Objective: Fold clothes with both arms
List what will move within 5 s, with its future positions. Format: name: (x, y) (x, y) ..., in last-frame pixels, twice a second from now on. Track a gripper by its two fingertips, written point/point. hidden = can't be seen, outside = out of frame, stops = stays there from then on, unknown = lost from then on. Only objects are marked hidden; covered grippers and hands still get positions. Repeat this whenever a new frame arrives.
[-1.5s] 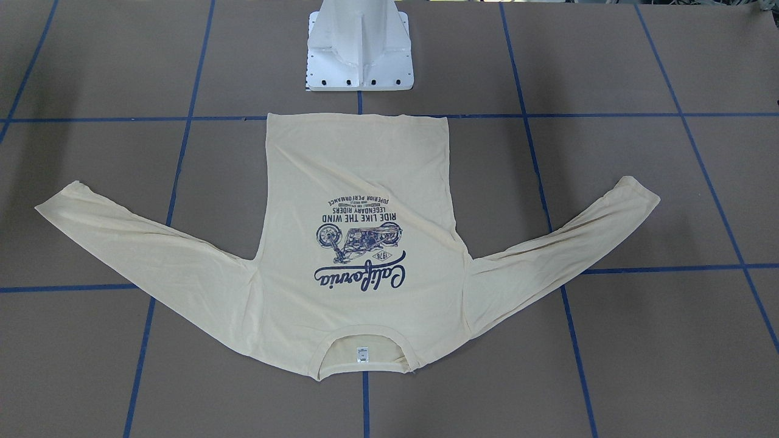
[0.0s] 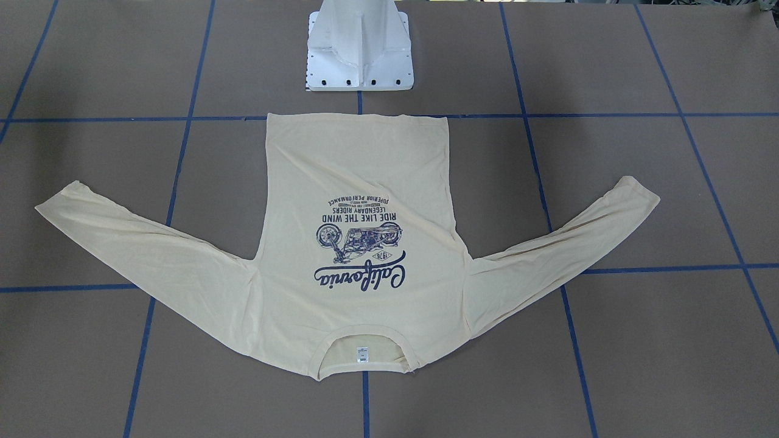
cream long-sleeve printed shirt: (353, 248) (353, 248) (353, 248) (353, 248) (353, 248) (353, 248) (353, 248) (354, 248) (355, 248) (366, 250) (376, 252)
robot's right gripper: outside outside outside (43, 193)/outside (51, 201)/(23, 206) (53, 205)/(29, 209) (52, 206)/(31, 210) (42, 208)/(42, 208) (54, 210)/(54, 210) (131, 230)/(131, 230) (262, 213)/(262, 213)

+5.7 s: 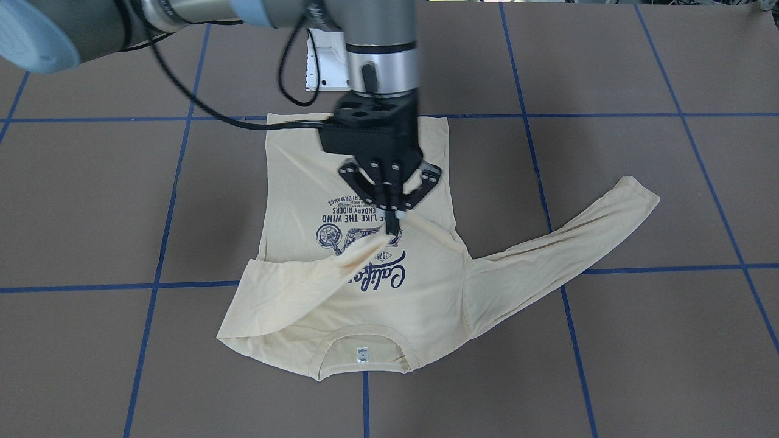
robot's left gripper: outside outside outside outside outside/(726, 133) (713, 164)/(667, 144) (686, 176)/(644, 158) (662, 182)/(625, 167) (650, 185)/(623, 174) (643, 190)/(619, 180) (634, 190)/(627, 187)
robot's right gripper: (455, 248)/(455, 248) (531, 249)/(502, 242) (559, 242)/(494, 228) (453, 242)/(392, 230) (286, 221)/(225, 221) (140, 200)/(80, 210) (54, 178)/outside (45, 176)/outside stops

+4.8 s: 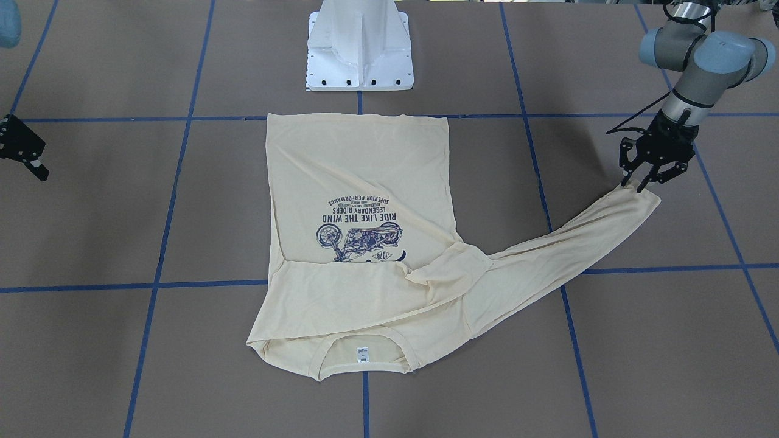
cream long-sleeve printed shirt: (389, 248) (389, 248) (388, 248) (384, 249) (376, 249) (368, 248) stops
robot's left gripper: (640, 192)/(622, 184) (630, 186)/(629, 186) (613, 188)/(612, 188) (564, 235)/(563, 234) (479, 259)/(478, 258) (349, 255)/(348, 255) (288, 244)/(269, 240) (302, 234)/(253, 222) (383, 200)/(337, 187) (457, 147)/(415, 135) (457, 117)/(421, 113)
robot's right gripper: (44, 178)/outside (44, 179)/outside (45, 179)/outside (46, 180)/outside (46, 180)/outside (46, 180)/outside (46, 181)/outside (64, 180)/(9, 191) (159, 153)/(110, 161) (234, 114)/(191, 115) (254, 104)/(213, 103)

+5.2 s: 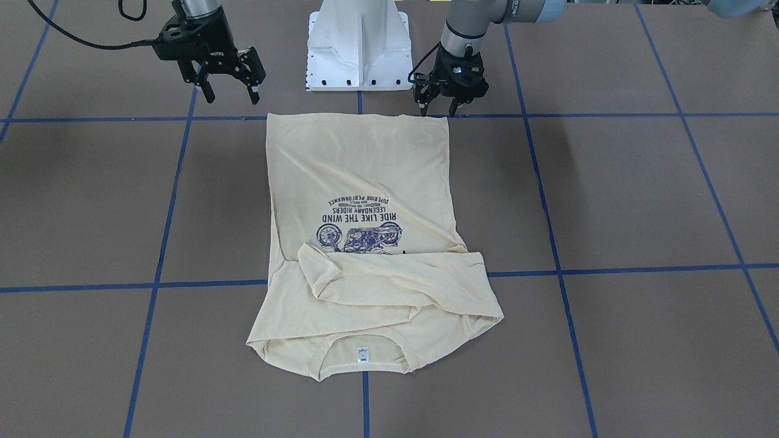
robot's left gripper: (453, 115)/(423, 114) (450, 120)/(428, 120) (448, 123)/(434, 123) (448, 123)/(436, 124) (450, 123)/(438, 123) (450, 122)/(438, 123) (448, 121)/(439, 122) (441, 119)/(440, 119) stops
robot's right gripper: (255, 104)/(214, 103) (256, 105)/(215, 104) (256, 105)/(215, 104) (256, 106)/(215, 105) (256, 107)/(215, 106) (256, 108)/(215, 106) (255, 108)/(214, 107) (264, 114)/(225, 112) (275, 120)/(249, 118) (272, 118)/(261, 117) (273, 118)/(260, 117)

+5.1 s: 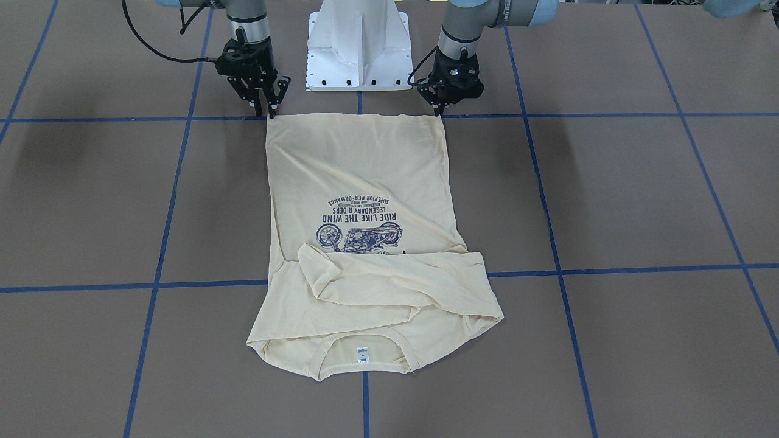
cream long-sleeve printed shirt: (366, 248) (366, 248) (366, 232) (364, 186) (362, 140) (367, 161) (373, 188) (375, 196) (377, 203) stops
robot's left gripper: (439, 115)/(438, 115) (438, 115)/(438, 115) (435, 108)/(435, 108) (433, 33)/(433, 33) outside (444, 56)/(443, 56) (474, 113)/(474, 113) (475, 188)/(474, 188) (478, 220)/(478, 220) (483, 219)/(470, 219) (491, 183)/(451, 181)
robot's right gripper: (272, 118)/(260, 117) (276, 119)/(268, 118) (271, 118)/(271, 118) (252, 60)/(251, 60) (237, 18)/(236, 18) (271, 81)/(270, 81) (259, 136)/(258, 136) (282, 219)/(281, 219) (287, 251)/(286, 251) (295, 255)/(274, 251) (275, 237)/(228, 233)

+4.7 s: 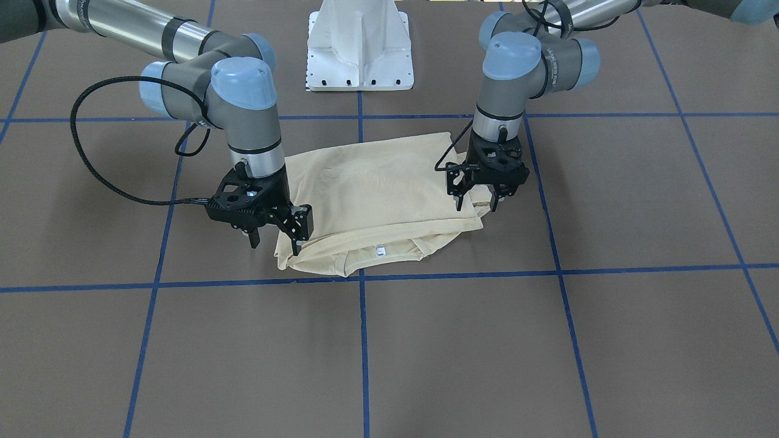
cream long-sleeve printed shirt: (377, 206) (377, 206) (378, 205) (379, 205) (380, 204) (419, 233) (464, 266) (492, 287) stops
robot's left gripper: (489, 211)/(463, 210) (479, 165)/(440, 163) (458, 143)/(427, 142) (453, 144)/(434, 143) (450, 146)/(450, 146) (500, 192)/(500, 192) (567, 314)/(566, 314) (610, 372)/(577, 365) (628, 340)/(573, 324) (633, 333)/(577, 317) (634, 332)/(579, 317)
robot's right gripper: (295, 253)/(259, 247) (266, 231)/(219, 228) (263, 229)/(215, 226) (263, 228)/(216, 225) (264, 228)/(217, 225) (265, 228)/(219, 226) (267, 228)/(220, 226) (281, 230)/(235, 227) (380, 244)/(337, 233) (422, 236)/(398, 228) (422, 239)/(401, 232)

